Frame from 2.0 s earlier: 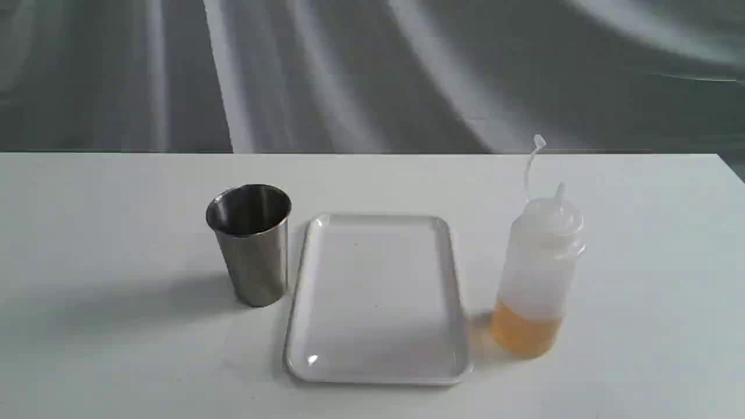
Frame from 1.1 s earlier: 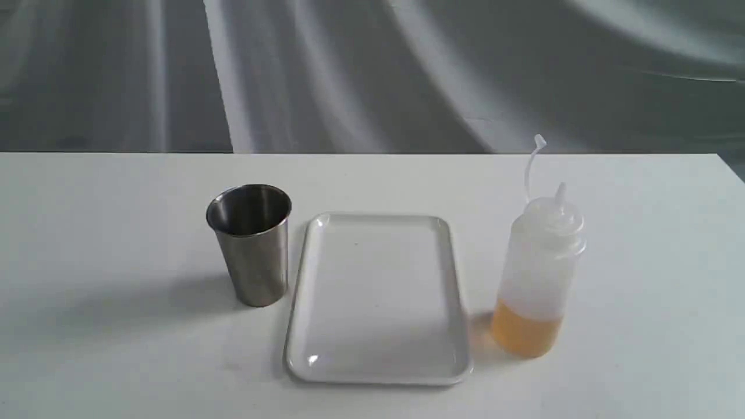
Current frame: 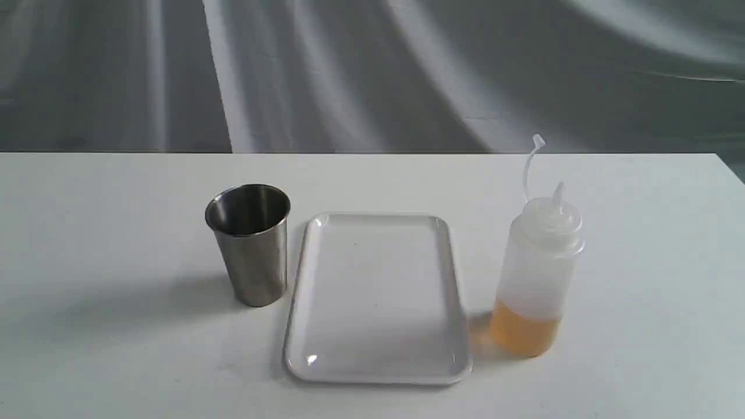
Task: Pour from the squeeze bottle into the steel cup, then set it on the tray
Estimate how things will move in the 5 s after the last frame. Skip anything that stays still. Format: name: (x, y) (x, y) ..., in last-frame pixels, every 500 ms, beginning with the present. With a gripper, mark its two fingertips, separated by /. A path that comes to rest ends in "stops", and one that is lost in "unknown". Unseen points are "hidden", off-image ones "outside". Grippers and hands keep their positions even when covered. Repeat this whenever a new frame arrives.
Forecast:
translucent squeeze bottle with amber liquid: (538, 276) (538, 276) (538, 276) (538, 276) (538, 276) (538, 276) (538, 276) (538, 276) (533, 278) (528, 282) (554, 260)
robot's right gripper: outside (634, 237)/(634, 237) (613, 329)/(613, 329) (595, 354)/(598, 353) (551, 359)/(630, 333) (545, 345)/(629, 319) (523, 302)/(604, 279) (492, 289)/(566, 269) (491, 288)/(553, 270) (491, 291)/(548, 272) (506, 280)/(568, 258)

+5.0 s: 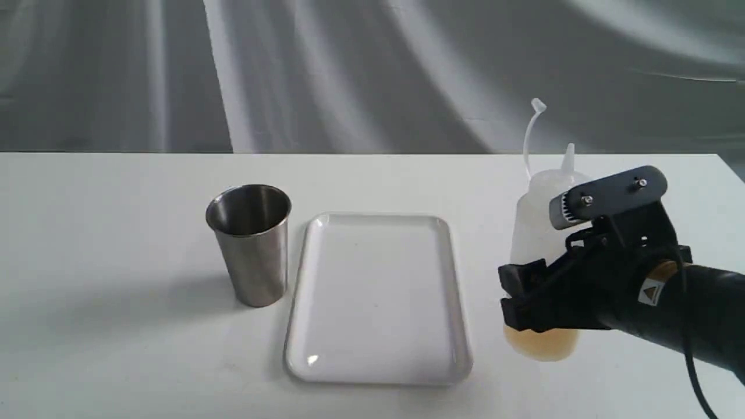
translucent squeeze bottle with amber liquid: (551, 263) (598, 221) (537, 161) (439, 125) (393, 127) (369, 155) (359, 162) (357, 155) (356, 148) (356, 142) (355, 138)
robot's right gripper: (507, 277)/(568, 256) (555, 241)/(624, 211) (516, 192)/(581, 148) (416, 152)/(459, 96) (386, 160)/(411, 100) (363, 181)/(379, 122) (361, 188)/(371, 130) (361, 178)/(368, 120) (365, 174)/(363, 114) (369, 168)/(357, 108) (373, 162)/(349, 105)

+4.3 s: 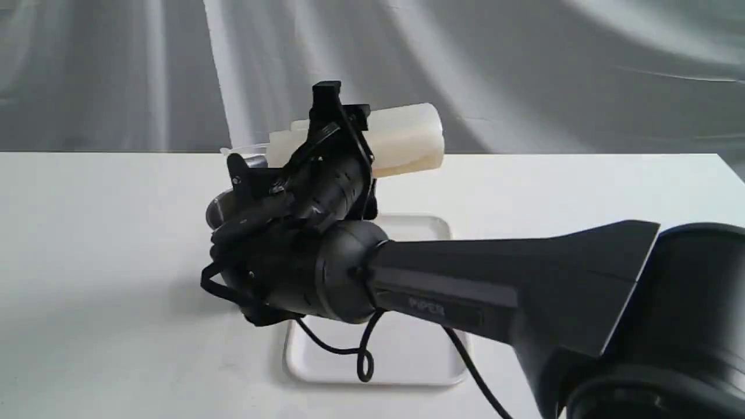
translucent squeeze bottle with amber liquid: (356, 144) (355, 140) (354, 135) (353, 130) (352, 125) (352, 124) (352, 123) (352, 124) (352, 125) (353, 127) (352, 132)
robot's right gripper: (368, 170)/(360, 110) (372, 165)/(352, 106) (374, 160)/(346, 104) (373, 152)/(341, 98) (374, 148)/(337, 97) (374, 144)/(334, 95) (375, 144)/(334, 95) (375, 144)/(333, 96) (375, 144)/(333, 96) (373, 148)/(337, 96) (367, 154)/(347, 96)

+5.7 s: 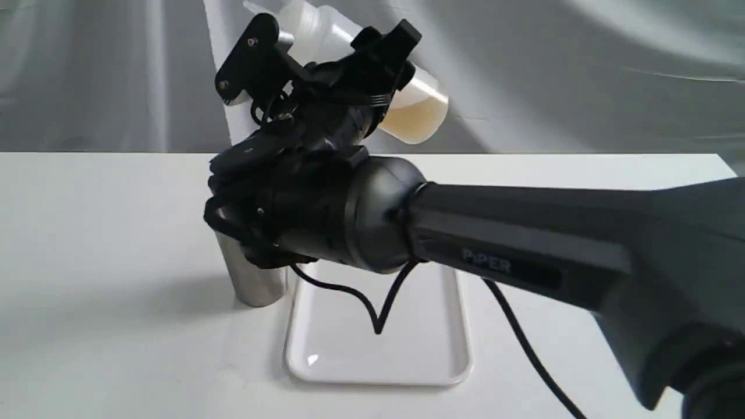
translucent squeeze bottle with amber liquid: (362, 71) (413, 17) hidden (570, 93) (526, 115) (512, 116) (482, 136) (414, 178) (393, 218) (393, 236) (394, 253)
robot's right gripper: (349, 95)/(391, 47) (386, 44)/outside (481, 73)/(563, 28) (540, 81)/(639, 43) (469, 125)/(555, 97) (460, 121)/(541, 100) (457, 152)/(528, 132) (374, 205)/(432, 178) (355, 233)/(408, 208) (360, 250)/(411, 227) (363, 266)/(414, 242)

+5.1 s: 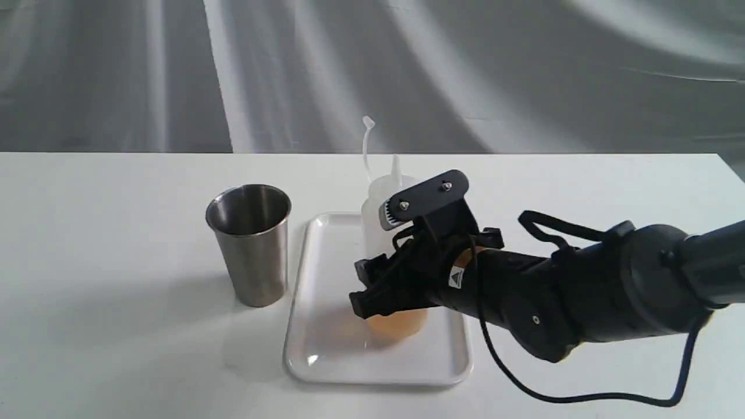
robot's right gripper: (364, 269)/(414, 245) (365, 277)/(415, 251) (355, 275)/(423, 239) (361, 216)/(436, 173) (492, 179)/(587, 125) outside outside outside outside outside outside

